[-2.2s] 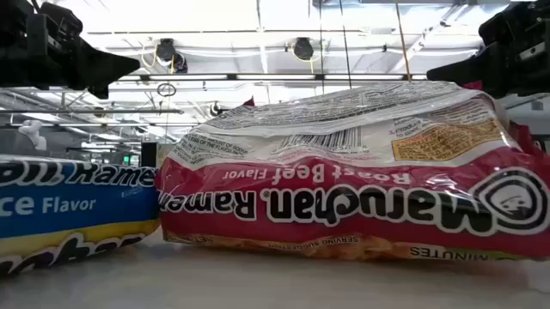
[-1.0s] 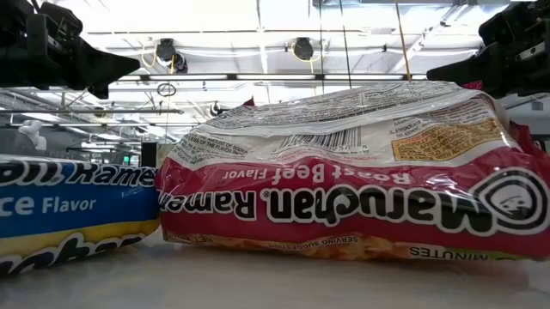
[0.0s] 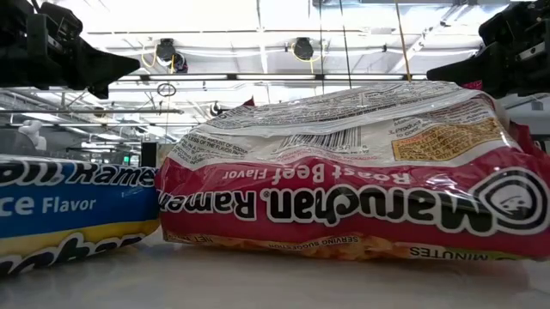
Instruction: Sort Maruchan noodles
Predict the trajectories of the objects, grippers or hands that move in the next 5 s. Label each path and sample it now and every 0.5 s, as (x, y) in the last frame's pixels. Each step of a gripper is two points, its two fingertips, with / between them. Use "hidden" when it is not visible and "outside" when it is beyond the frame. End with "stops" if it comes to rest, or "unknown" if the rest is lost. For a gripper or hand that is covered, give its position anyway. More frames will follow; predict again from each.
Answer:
robot's right gripper: (427, 85)/(427, 85) (426, 82)/(426, 82) (426, 81)/(426, 81) (423, 71)/(423, 71) outside outside outside outside outside (366, 3)/(366, 3) (392, 62)/(393, 63)

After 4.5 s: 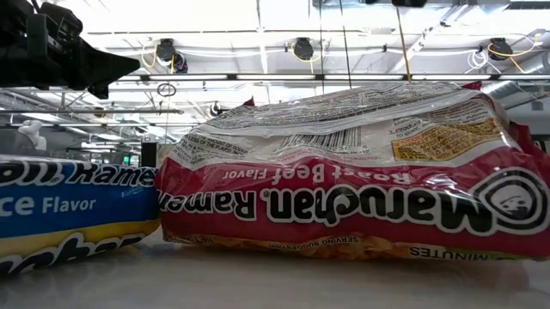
robot's left gripper: (140, 65)/(140, 65) (140, 63)/(140, 63) (136, 30)/(136, 29) (147, 11)/(146, 10) (172, 8)/(172, 8) (188, 4)/(188, 3) outside (190, 1)/(190, 0) (190, 1)/(190, 1) (191, 11)/(191, 10) (188, 29)/(188, 28)
robot's right gripper: (366, 3)/(366, 3) (392, 62)/(393, 63) (413, 103)/(424, 111) (412, 139)/(429, 150) (394, 149)/(405, 159) (410, 161)/(418, 175) (412, 178)/(424, 195) (415, 186)/(420, 193) (406, 188)/(406, 188) (358, 145)/(358, 145) (365, 146)/(365, 146)

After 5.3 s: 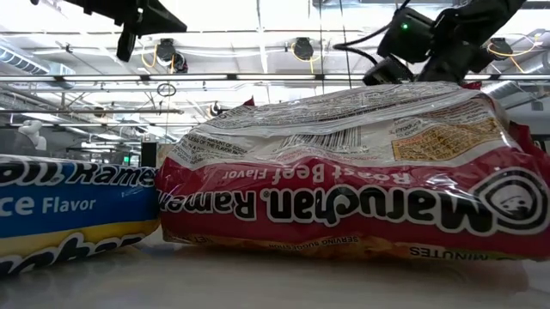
orange ramen packet: hidden hidden hidden hidden hidden hidden hidden hidden (271, 96) (251, 69) (246, 51)
robot's left gripper: (188, 29)/(188, 29) (187, 35)/(187, 35) (187, 40)/(187, 39) (181, 57)/(181, 57) (179, 64)/(179, 63) (179, 64)/(179, 63) (179, 63)/(179, 63) (183, 48)/(183, 47) (182, 67)/(191, 42) (192, 43)/(198, 11) (207, 25)/outside
robot's right gripper: (386, 147)/(391, 151) (408, 178)/(439, 195) (389, 169)/(416, 196) (381, 173)/(411, 201) (360, 179)/(378, 200) (358, 186)/(362, 190) (347, 168)/(348, 171) (320, 130)/(321, 133) (292, 94)/(292, 97) (272, 64)/(273, 67) (267, 47)/(268, 50)

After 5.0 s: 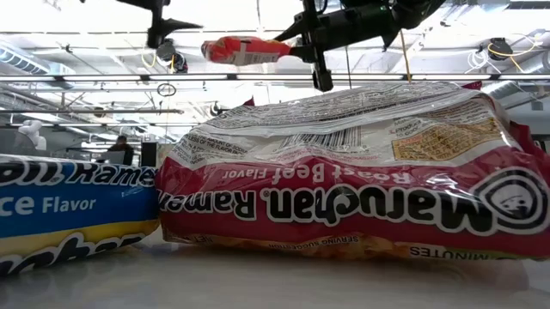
orange ramen packet: (246, 51) (247, 49) (249, 46) (252, 52) (252, 52) (250, 48) (253, 44) (255, 37) hidden hidden hidden
robot's left gripper: (207, 25)/outside (231, 48)/(236, 2) (235, 68)/(239, 24) (236, 65)/(234, 16) (236, 59)/(236, 26) (235, 51)/(235, 39) (237, 51)/(236, 38) (248, 24)/(246, 10) outside outside outside
robot's right gripper: (267, 47)/(268, 50) (269, 49)/(269, 52) (270, 44)/(271, 47) (272, 50)/(273, 53) (272, 51)/(273, 54) (271, 47)/(272, 50) (269, 38)/(272, 54) (273, 16)/(274, 46) outside/(294, 23) outside/(328, 6) outside

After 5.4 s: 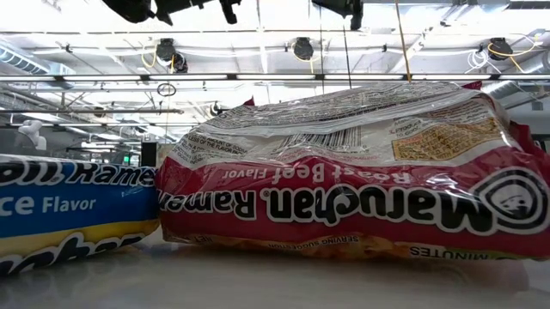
orange ramen packet: hidden (275, 0) hidden hidden hidden hidden (282, 0) (285, 2) (288, 16) (283, 52) (280, 80)
robot's left gripper: outside outside outside outside outside outside outside (251, 4)/outside (221, 36)/(227, 11) (212, 52)/(221, 27) (214, 51)/(224, 25)
robot's right gripper: outside/(313, 0) outside/(313, 7) outside outside outside outside outside outside (303, 7)/(303, 18) (292, 41)/(292, 51) (289, 77)/(290, 85)

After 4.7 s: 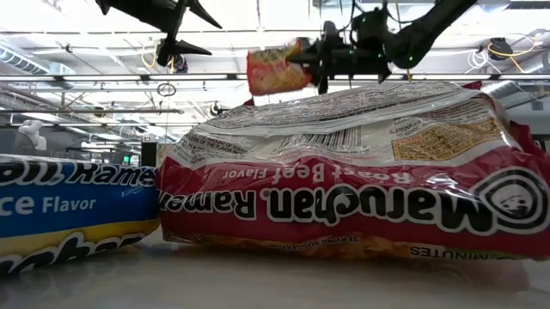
orange ramen packet: (279, 70) (280, 87) (281, 105) hidden hidden hidden hidden hidden hidden hidden hidden
robot's left gripper: (212, 52)/(222, 27) (214, 51)/(225, 25) (218, 47)/(228, 20) (220, 43)/(230, 15) (219, 45)/(229, 16) (218, 47)/(228, 19) (217, 49)/(227, 21) (217, 48)/(227, 20) (217, 48)/(228, 19) (215, 51)/(226, 23) (204, 66)/(218, 40)
robot's right gripper: (290, 59)/(290, 68) (290, 75)/(291, 84) (296, 100)/(302, 107) (307, 111)/(315, 115) (304, 125)/(313, 129) (301, 134)/(310, 137) (299, 134)/(308, 137) (303, 142)/(315, 145) (301, 137)/(313, 141) (303, 111)/(314, 119) (276, 79)/(284, 89)

